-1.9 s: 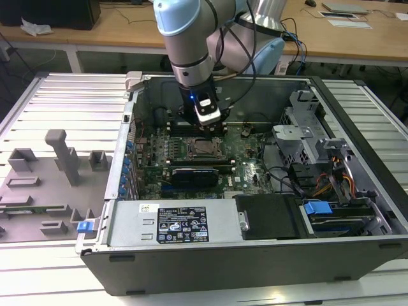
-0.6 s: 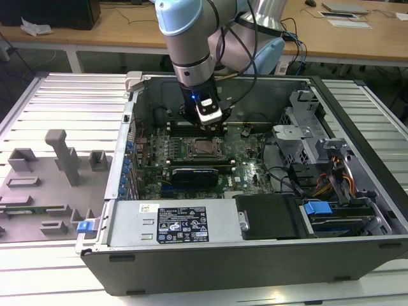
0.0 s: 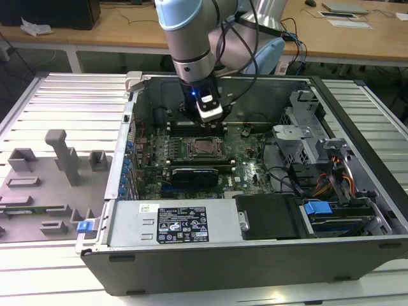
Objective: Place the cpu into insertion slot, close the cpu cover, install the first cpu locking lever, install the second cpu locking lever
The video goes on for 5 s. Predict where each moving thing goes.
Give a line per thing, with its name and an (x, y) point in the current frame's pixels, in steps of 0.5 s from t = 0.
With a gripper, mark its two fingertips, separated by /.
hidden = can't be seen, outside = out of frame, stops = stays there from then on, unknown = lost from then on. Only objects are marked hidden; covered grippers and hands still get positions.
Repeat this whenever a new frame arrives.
gripper: (211, 133)/(211, 133) (212, 133)/(211, 133) (210, 133)/(210, 133) (206, 134)/(206, 134) (206, 136)/(206, 136) (206, 139)/(206, 139) (207, 143)/(207, 143) (207, 146)/(207, 146) stops

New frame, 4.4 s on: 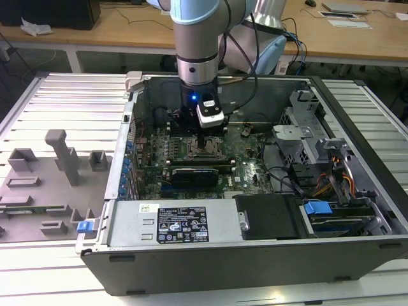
gripper: (202, 147)/(202, 147) (204, 146)/(204, 146) (205, 145)/(205, 145) (206, 140)/(205, 140) (206, 140)/(206, 140) (206, 139)/(206, 139) (206, 139)/(206, 139) (206, 138)/(205, 138) (206, 136)/(206, 136) (206, 133)/(206, 133) (206, 132)/(206, 132)

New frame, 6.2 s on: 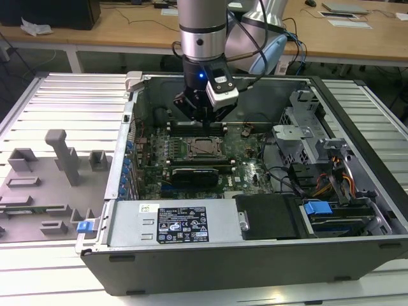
gripper: (207, 135)/(207, 135) (207, 139)/(207, 139) (206, 143)/(205, 143) (204, 146)/(204, 146) (203, 148)/(203, 148) (201, 150)/(201, 150) (200, 153)/(200, 153) (197, 153)/(197, 153) (194, 158)/(194, 158) (193, 159)/(192, 159) (191, 158)/(191, 158)

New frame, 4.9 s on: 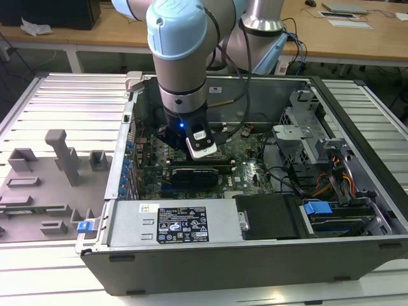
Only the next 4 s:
gripper: (191, 159)/(191, 159) (190, 158)/(189, 158) (188, 158)/(188, 158) (187, 159)/(187, 159) (187, 157)/(187, 157) (187, 153)/(187, 153) (193, 154)/(193, 154) (203, 156)/(203, 156) (205, 152)/(204, 152)

